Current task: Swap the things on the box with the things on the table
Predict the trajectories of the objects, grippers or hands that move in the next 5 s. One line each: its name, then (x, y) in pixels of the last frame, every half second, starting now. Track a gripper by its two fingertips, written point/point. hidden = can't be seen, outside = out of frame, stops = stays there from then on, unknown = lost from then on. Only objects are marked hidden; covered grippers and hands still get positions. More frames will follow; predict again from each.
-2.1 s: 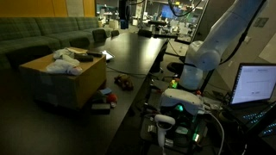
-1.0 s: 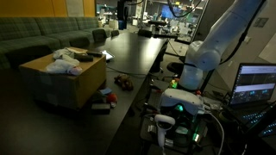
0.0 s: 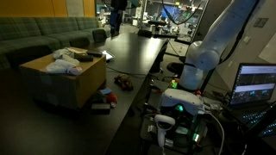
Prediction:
black eraser block: (94, 54) (94, 54) (94, 54) (94, 54) (94, 54) (94, 54) (94, 53) (97, 53) (102, 51) (108, 49) (114, 55)
gripper: (117, 30)/(113, 33) (111, 42)/(107, 46) (105, 47)/(101, 51) (99, 46)/(95, 51) (98, 47)/(95, 52) (96, 49)/(93, 53) (95, 54)/(94, 57) (95, 54)/(95, 56) (97, 51)/(97, 52) (107, 49)/(106, 50) (116, 55)/(116, 56)

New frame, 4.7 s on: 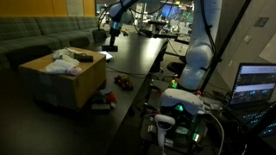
black eraser block: (110, 48) (116, 58) (120, 67) (120, 74) (119, 77) (118, 78) (117, 81) stops
gripper: (111, 50)/(110, 51) (118, 58)/(118, 59) (121, 67)/(120, 69) (122, 74)/(121, 76) (119, 78)/(117, 80) (118, 78)/(116, 80) (118, 77)/(116, 80) (119, 73)/(114, 78) (123, 72)/(118, 78) (128, 75)/(123, 80) (131, 78)/(126, 83)

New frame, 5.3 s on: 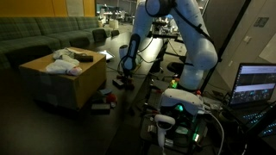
brown plush animal: (126, 82) (126, 82) (126, 82) (126, 82) (126, 81) (125, 77) (124, 71) (120, 61) (110, 50) (96, 44) (89, 44)
gripper: (131, 77)/(126, 83) (129, 76)/(125, 82) (129, 77)/(124, 82) (128, 76)/(123, 80) (125, 79)/(123, 81) (124, 79)/(123, 79) (123, 71)/(122, 72) (120, 60)/(119, 61) (107, 48)/(106, 49) (92, 41)/(91, 42) (84, 41)/(83, 42)

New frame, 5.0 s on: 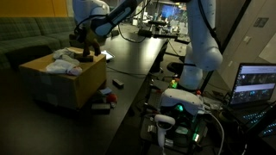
brown plush animal: (89, 44) (93, 48) (97, 52) (95, 52) (93, 53) stops
gripper: (84, 41)/(83, 42) (91, 46)/(90, 47) (96, 50)/(95, 50) (91, 51)/(91, 52) (89, 53)/(88, 54) (90, 51)/(88, 53) (91, 48)/(85, 53) (85, 42)/(79, 48) (76, 39)/(69, 46) (73, 41)/(66, 49) (71, 44)/(65, 51)

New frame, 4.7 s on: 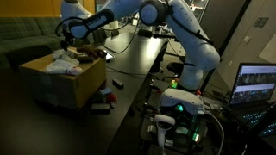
light grey cloth: (66, 54) (66, 55) (66, 55) (66, 54) (64, 53) (60, 50) (59, 37) (73, 24) (93, 28) (114, 41) (125, 54)
gripper: (72, 43)/(66, 50) (70, 46)/(65, 53) (71, 49)/(66, 56) (70, 51)/(68, 55) (65, 51)/(65, 52) (60, 45)/(59, 45) (57, 30)/(57, 31) (70, 15)/(69, 16) (98, 14)/(97, 15) (117, 33)/(117, 33) (125, 49)/(124, 50)

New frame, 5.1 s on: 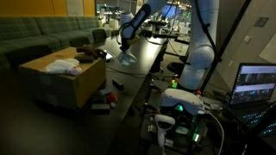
light grey cloth: (126, 58) (128, 68) (127, 72) (127, 75) (126, 77) stops
gripper: (126, 53)/(125, 53) (127, 64)/(127, 65) (127, 69)/(127, 69) (127, 69)/(125, 70) (126, 66)/(121, 69) (119, 67)/(113, 72) (114, 73)/(108, 78) (112, 79)/(106, 84) (112, 86)/(106, 91) (112, 88)/(106, 94) (112, 90)/(106, 95)

